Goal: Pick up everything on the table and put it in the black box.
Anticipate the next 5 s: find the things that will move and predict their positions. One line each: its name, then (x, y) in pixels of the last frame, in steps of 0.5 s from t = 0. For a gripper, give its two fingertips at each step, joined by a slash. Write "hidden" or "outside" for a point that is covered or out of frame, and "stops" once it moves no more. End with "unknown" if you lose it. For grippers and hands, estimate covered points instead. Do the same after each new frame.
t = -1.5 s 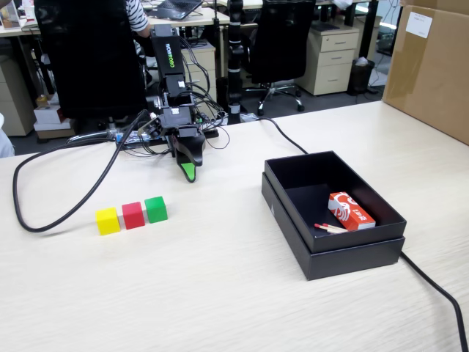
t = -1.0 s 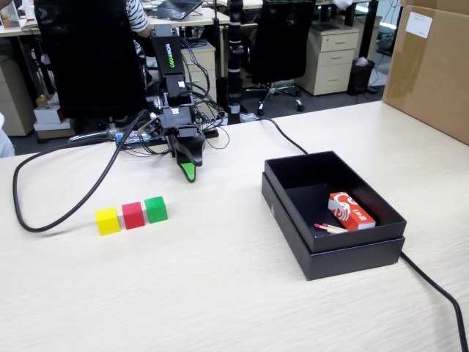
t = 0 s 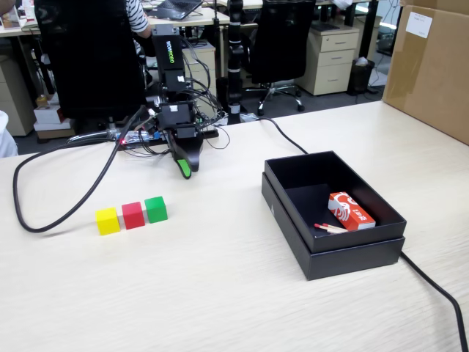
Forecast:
yellow cube: (108, 221) (108, 221) (108, 221) (108, 221) (108, 221) (108, 221) (120, 179) (215, 158) (304, 174) (305, 201) (305, 201)
black robot gripper: (188, 177)/(195, 170) (156, 179)/(157, 181) (124, 180)/(120, 191) (105, 187)/(98, 204) (105, 203)/(98, 221) (105, 220)/(99, 238) (117, 182)/(111, 192) (206, 165)/(211, 169) (297, 181)/(309, 184) (295, 201)/(318, 208) (274, 140)/(300, 122)

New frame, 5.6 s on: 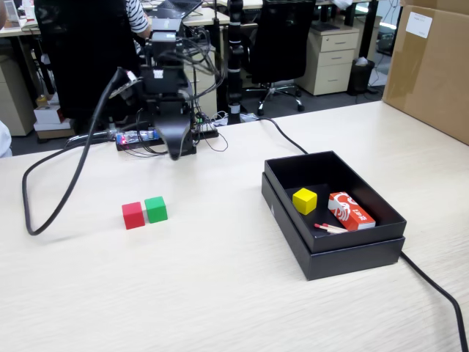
red cube: (133, 216) (133, 216) (133, 216) (151, 202) (180, 179) (209, 155) (311, 166) (311, 187) stops
black robot gripper: (176, 152)/(175, 158) (142, 176)/(137, 190) (130, 202)/(123, 218) (146, 199)/(142, 212) (173, 181)/(175, 189) (201, 164)/(207, 166) (303, 172)/(318, 176) (295, 183)/(324, 185) (251, 176)/(271, 181) (205, 170)/(213, 176) (166, 168)/(166, 177)

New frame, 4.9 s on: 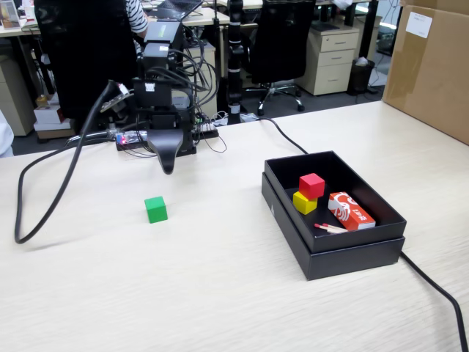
red cube: (312, 186) (312, 186) (312, 186) (312, 186) (312, 186) (312, 186) (314, 192) (325, 218) (325, 223) stops
green cube: (156, 210) (156, 210) (156, 210) (156, 210) (166, 194) (278, 132) (288, 164) (295, 186) (289, 191) stops
black robot gripper: (168, 164)/(168, 172) (158, 185)/(157, 197) (154, 202)/(152, 217) (155, 211)/(155, 226) (165, 198)/(165, 208) (271, 142)/(288, 140) (279, 167)/(300, 169) (282, 176)/(314, 172) (237, 139)/(259, 122) (183, 153)/(188, 151) (184, 168)/(186, 164)

